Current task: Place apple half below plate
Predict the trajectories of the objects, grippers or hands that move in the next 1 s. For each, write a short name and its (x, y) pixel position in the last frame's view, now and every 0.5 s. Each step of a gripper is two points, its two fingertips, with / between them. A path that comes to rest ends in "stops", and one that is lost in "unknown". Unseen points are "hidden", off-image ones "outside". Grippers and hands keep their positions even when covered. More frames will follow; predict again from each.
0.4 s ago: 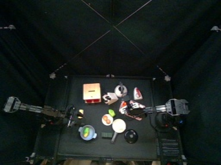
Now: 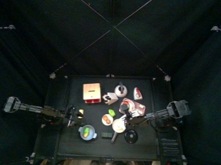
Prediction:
right gripper: (120, 119)/(122, 121) (122, 128)/(124, 131) (123, 129)/(124, 132)

